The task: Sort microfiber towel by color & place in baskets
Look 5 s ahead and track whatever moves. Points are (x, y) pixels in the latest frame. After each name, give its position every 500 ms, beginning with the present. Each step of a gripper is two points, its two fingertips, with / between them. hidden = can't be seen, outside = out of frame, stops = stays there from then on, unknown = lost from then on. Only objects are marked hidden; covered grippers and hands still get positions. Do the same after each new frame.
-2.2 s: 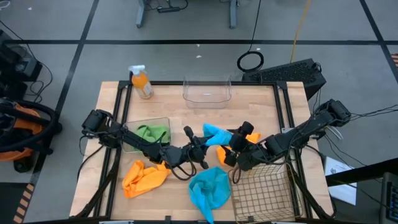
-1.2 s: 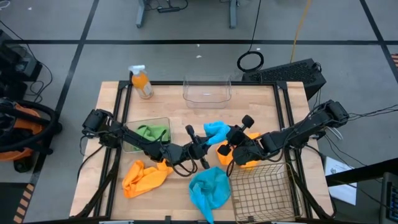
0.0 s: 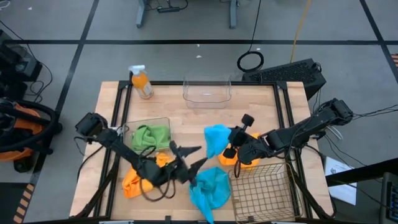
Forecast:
blue microfiber towel: (217, 139) (215, 148) (215, 148) (214, 145) (213, 139) stops
robot's left gripper: (202, 146)/(208, 157) (215, 137)/(218, 148) (216, 139)/(218, 144) (212, 136)/(212, 136) (208, 131)/(208, 131) (206, 130)/(206, 130) (206, 130)/(206, 130) (206, 129)/(206, 130) (206, 129)/(206, 129) (212, 135)/(212, 136) (213, 137)/(213, 137)
robot's right gripper: (223, 127)/(223, 127) (217, 136)/(217, 136) (214, 145)/(215, 140) (217, 152)/(219, 141) (218, 154)/(221, 140) (223, 147)/(228, 133) (225, 152)/(229, 138) (227, 153)/(232, 140) (224, 152)/(230, 136) (215, 148)/(222, 131) (212, 139)/(214, 135)

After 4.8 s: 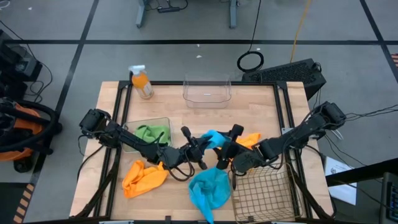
blue microfiber towel: (214, 139) (209, 136) (208, 135) (217, 140) (225, 144) (233, 149) (244, 164) (254, 173) (259, 177) (257, 187) (252, 187)
robot's left gripper: (213, 137)/(213, 137) (213, 136)/(214, 136) (211, 132)/(214, 138) (206, 135)/(212, 146) (202, 134)/(208, 144) (203, 135)/(209, 145) stops
robot's right gripper: (210, 144)/(216, 132) (211, 134)/(212, 132) (212, 131)/(212, 131) (224, 131)/(224, 130) (236, 144)/(236, 144) (236, 148)/(236, 147) (241, 163)/(241, 162) (260, 172)/(260, 172) (263, 174)/(263, 173) (260, 186)/(260, 185) (254, 188)/(254, 186)

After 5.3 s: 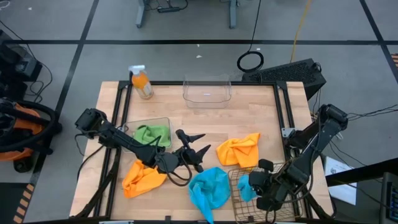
teal microfiber towel: (210, 191) (210, 191) (210, 191) (210, 191) (210, 191) (210, 191) (210, 191) (210, 190) (212, 187) (211, 179) (209, 157)
robot's left gripper: (205, 134)/(210, 144) (205, 137)/(210, 147) (205, 137)/(210, 148) (206, 138)/(211, 149) (210, 152)/(212, 164) (210, 166)/(211, 178) (211, 178)/(211, 190) (208, 181)/(207, 197) (207, 182)/(205, 193) (203, 173)/(203, 175) (204, 152)/(204, 153)
robot's right gripper: (253, 189)/(253, 185) (251, 191)/(253, 182) (253, 195)/(255, 182) (256, 193)/(258, 180) (255, 184)/(257, 171) (249, 177)/(251, 164) (247, 174)/(249, 161) (247, 174)/(249, 161) (247, 174)/(248, 161) (247, 174)/(248, 161) (240, 167)/(242, 153)

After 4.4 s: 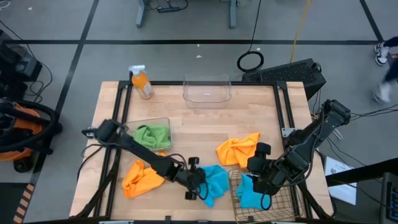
teal microfiber towel: (211, 184) (210, 162) (207, 144) (208, 144) (208, 150) (207, 152) (207, 153) (208, 154) (208, 155) (208, 153) (207, 151)
robot's left gripper: (204, 180)/(204, 181) (203, 155)/(203, 156) (202, 136)/(202, 137) (205, 143)/(205, 144) (209, 150)/(209, 152) (209, 155)/(210, 157) (209, 158)/(209, 160) (206, 154)/(208, 165) (204, 155)/(205, 170) (197, 149)/(200, 162) (192, 148)/(195, 161)
robot's right gripper: (247, 174)/(248, 161) (243, 170)/(245, 157) (230, 163)/(234, 150) (219, 157)/(223, 144) (207, 160)/(209, 145) (208, 161)/(210, 148) (209, 156)/(209, 153) (210, 157)/(210, 156) (213, 157)/(213, 157) (214, 156)/(214, 156) (214, 154)/(214, 153)

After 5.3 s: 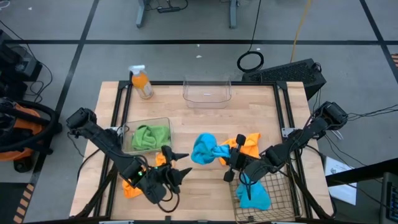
teal microfiber towel: (208, 149) (210, 144) (209, 146) (211, 153) (213, 160) (210, 164) (226, 169) (243, 176) (261, 183) (265, 188) (270, 193)
robot's left gripper: (190, 154)/(192, 167) (191, 163)/(191, 177) (199, 151)/(200, 164) (211, 160)/(210, 175) (213, 163)/(211, 178) (213, 174)/(210, 188) (203, 174)/(203, 187) (201, 172)/(201, 186) (198, 167)/(198, 180) (198, 166)/(199, 178) (198, 163)/(199, 176)
robot's right gripper: (215, 151)/(216, 150) (217, 147)/(217, 147) (214, 151)/(215, 150) (213, 157)/(213, 155) (211, 173)/(211, 160) (209, 169)/(209, 164) (230, 172)/(230, 171) (266, 184)/(266, 183) (271, 183)/(272, 181) (273, 190)/(274, 184) (279, 207)/(281, 198)

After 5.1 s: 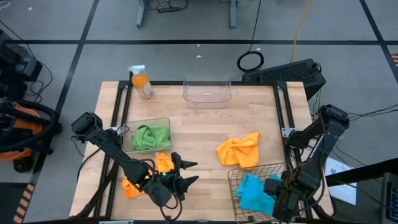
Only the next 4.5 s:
orange microfiber towel: (147, 176) (147, 176) (147, 176) (147, 176) (147, 176) (148, 175) (149, 175) (165, 166) (182, 157) (198, 148)
robot's left gripper: (198, 163)/(199, 176) (198, 163)/(199, 176) (197, 163)/(198, 176) (186, 163)/(188, 176) (166, 168)/(169, 180) (147, 174)/(152, 185) (149, 176)/(151, 182) (164, 178)/(164, 179) (181, 168)/(182, 169) (197, 150)/(198, 151)
robot's right gripper: (280, 208)/(282, 199) (283, 206)/(284, 199) (281, 199)/(281, 197) (279, 207)/(279, 204) (263, 186)/(262, 183) (251, 184)/(251, 181) (246, 186)/(246, 182) (238, 184)/(237, 180) (228, 178)/(227, 174) (217, 169)/(217, 158)

